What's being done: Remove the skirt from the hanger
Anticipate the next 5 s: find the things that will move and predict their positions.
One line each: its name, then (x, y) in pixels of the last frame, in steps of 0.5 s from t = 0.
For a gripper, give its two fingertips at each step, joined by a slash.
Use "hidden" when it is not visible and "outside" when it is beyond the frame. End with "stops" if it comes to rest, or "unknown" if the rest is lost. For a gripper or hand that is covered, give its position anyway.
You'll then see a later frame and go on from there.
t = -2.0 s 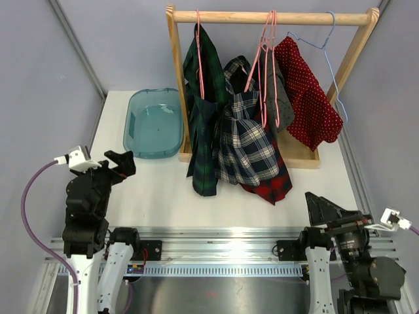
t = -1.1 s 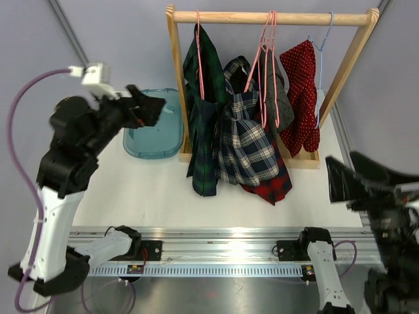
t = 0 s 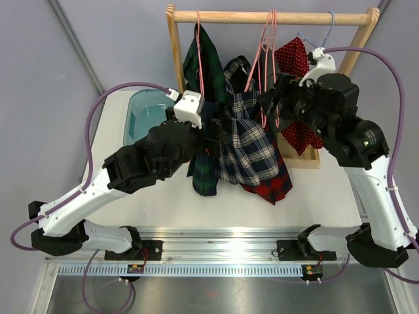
navy and white plaid skirt: (244, 131) (244, 131) (245, 131) (246, 132) (245, 132) (243, 132) (247, 136) (247, 152) (239, 166) (230, 190) (232, 232)
pink wire hanger: (257, 58) (257, 58) (257, 58) (257, 57) (256, 56) (257, 53) (264, 49) (267, 51) (275, 64) (308, 86) (367, 117)
robot's left gripper: (197, 126)/(226, 134) (200, 137)/(228, 145) (196, 141)/(223, 148) (213, 142)/(239, 150) (220, 134)/(247, 141) (230, 115)/(245, 117) (237, 108)/(251, 111) (252, 118)/(252, 118) (234, 144)/(234, 144) (231, 165)/(231, 165) (214, 136)/(214, 136)
robot's right gripper: (258, 97)/(280, 99) (221, 78)/(249, 75) (234, 71)/(259, 75) (237, 76)/(258, 78) (251, 77)/(251, 77) (250, 77)/(250, 77) (258, 68)/(258, 68) (258, 81)/(258, 81) (265, 80)/(265, 80) (294, 92)/(294, 92) (371, 146)/(371, 146)

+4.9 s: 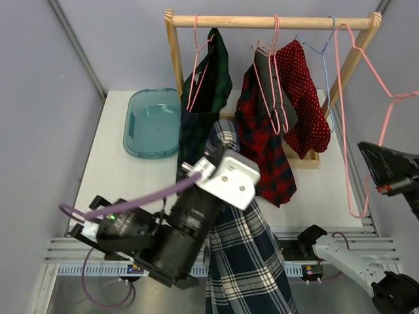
navy and white plaid skirt: (245, 242) (142, 167) (54, 109) (52, 114) (81, 133) (101, 150) (127, 144) (97, 139) (45, 105) (62, 121) (134, 150)
green plaid skirt: (204, 108) (204, 101) (197, 111) stops
pink wire hanger: (367, 114) (370, 131) (354, 134) (339, 137) (329, 137) (315, 144) (315, 144) (314, 143) (306, 141) (299, 134) (308, 141)
robot's left gripper: (225, 144)/(225, 144) (83, 73)/(83, 73) (5, 46)/(5, 46) outside (33, 78)/(33, 78) (70, 104)/(70, 104) (58, 64)/(58, 64) (7, 60)/(7, 60) outside (3, 49)/(3, 49) (111, 88)/(111, 88)
robot's right gripper: (363, 140)/(363, 140) (363, 154)/(363, 154) (346, 153)/(346, 153) (336, 153)/(336, 153) (327, 155)/(327, 155) (314, 165)/(314, 165) (316, 165)/(316, 165) (315, 165)/(315, 165) (308, 160)/(308, 160) (299, 153)/(299, 153) (309, 163)/(309, 163)

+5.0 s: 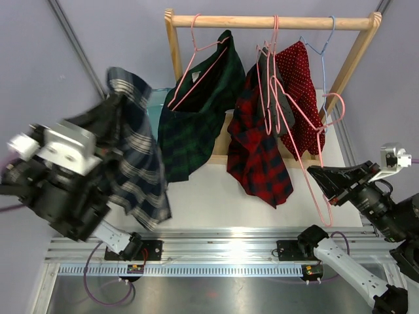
navy and white plaid skirt: (134, 150) (187, 186) (138, 144) (86, 138) (150, 117) (150, 112) (148, 116) (146, 118) stops
pink wire hanger: (308, 141) (314, 153) (313, 156) (306, 152) (305, 152) (297, 148) (297, 145) (302, 142) (307, 139) (333, 104) (301, 104)
robot's left gripper: (121, 93)/(121, 93) (184, 130)/(184, 130) (96, 82)/(96, 82) (25, 41)/(25, 41) outside (131, 1)/(131, 1) (153, 42)/(176, 43) (102, 34)/(134, 31) (126, 94)/(153, 94) (138, 115)/(165, 120) (132, 124)/(159, 128)
robot's right gripper: (310, 165)/(310, 165) (316, 179)/(316, 179) (316, 179)/(316, 179) (308, 176)/(308, 176) (309, 176)/(309, 176) (302, 173)/(302, 173) (296, 169)/(296, 169) (302, 163)/(302, 163) (311, 162)/(311, 162) (335, 123)/(335, 123) (300, 110)/(300, 110)

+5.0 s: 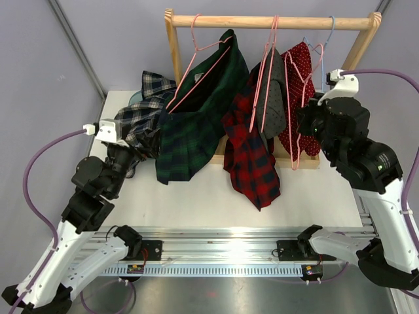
navy and white plaid skirt: (144, 121) (144, 121) (144, 121) (144, 121) (144, 121) (144, 121) (145, 121) (149, 121) (149, 121) (150, 121) (155, 122)
green plaid skirt: (198, 111) (198, 111) (198, 111) (198, 111) (199, 111) (203, 111) (207, 112) (209, 114) (206, 113) (200, 129) (171, 141)
pink wire hanger: (298, 105) (296, 69) (298, 69) (300, 70) stops
pink wire hanger: (197, 64) (197, 64) (197, 64) (197, 63) (197, 63) (199, 63) (199, 64) (199, 65) (206, 62) (233, 75) (258, 101)
robot's left gripper: (132, 124)/(159, 128) (130, 135)/(157, 139) (132, 137)/(158, 142) (145, 129)/(171, 134) (154, 120)/(175, 122) (189, 128)/(189, 128) (200, 132)/(201, 132) (211, 134)/(211, 134) (213, 137)/(213, 137) (199, 142)/(200, 142) (156, 96)/(156, 96)
robot's right gripper: (300, 111)/(300, 111) (295, 74)/(295, 74) (296, 76)/(296, 76) (295, 75)/(323, 82) (271, 67)/(292, 68) (212, 77)/(232, 75) (194, 74)/(214, 73) (196, 79)/(196, 79) (204, 68)/(204, 68) (234, 84)/(234, 84) (274, 111)/(274, 111)

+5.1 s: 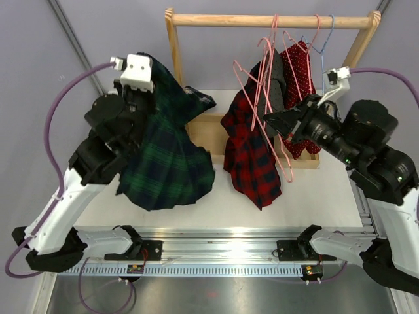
green plaid skirt: (164, 144) (152, 109) (157, 105) (154, 105) (151, 106) stops
pink wire hanger: (265, 108) (268, 111) (257, 102) (224, 77) (206, 61) (198, 67) (193, 68) (196, 65) (198, 66) stops
robot's left gripper: (146, 77)/(147, 77) (123, 17)/(123, 17) (129, 88)/(151, 84) (99, 108)/(126, 98) (123, 157)/(146, 154) (117, 160)/(142, 155) (114, 161)/(139, 156) (115, 161)/(140, 156) (115, 161)/(141, 156) (116, 161)/(141, 156) (121, 106)/(150, 106)
robot's right gripper: (267, 116)/(267, 116) (273, 120)/(273, 120) (260, 113)/(260, 113) (220, 78)/(220, 78) (203, 70)/(203, 70) (205, 80)/(228, 84) (256, 68)/(282, 72) (236, 82)/(263, 84) (242, 83)/(266, 85) (251, 83)/(253, 83) (252, 73)/(252, 73)

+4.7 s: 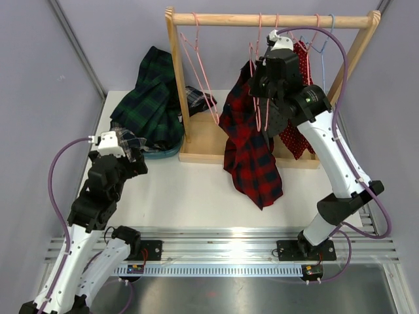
red and black plaid skirt: (250, 141) (251, 141) (255, 143) (261, 147) (265, 151) (272, 165) (248, 169) (200, 166) (128, 160) (124, 123) (146, 105)
pink wire hanger: (256, 73) (264, 76) (274, 80) (280, 84) (281, 87) (282, 89) (299, 122) (315, 172) (310, 198) (295, 201) (283, 184)
grey dotted skirt: (272, 97) (271, 97) (271, 98) (271, 100) (269, 101) (267, 101) (264, 100) (267, 107) (264, 102) stops
robot's left gripper: (116, 158)/(142, 154) (148, 79)/(179, 86) (243, 140)/(267, 161) (266, 141)/(286, 157) (280, 154)/(280, 154) (304, 194)/(305, 194) (257, 185)/(257, 185) (144, 114)/(144, 114) (81, 113)/(81, 113) (66, 30)/(66, 30) (120, 35)/(146, 33)
robot's right gripper: (251, 82)/(251, 82) (254, 75)/(255, 75) (268, 90)/(268, 90) (275, 95)/(275, 95) (274, 100)/(274, 100) (268, 96)/(268, 96) (272, 106)/(272, 106) (322, 194)/(322, 194) (300, 216)/(300, 216) (292, 213)/(292, 213) (282, 209)/(282, 209)

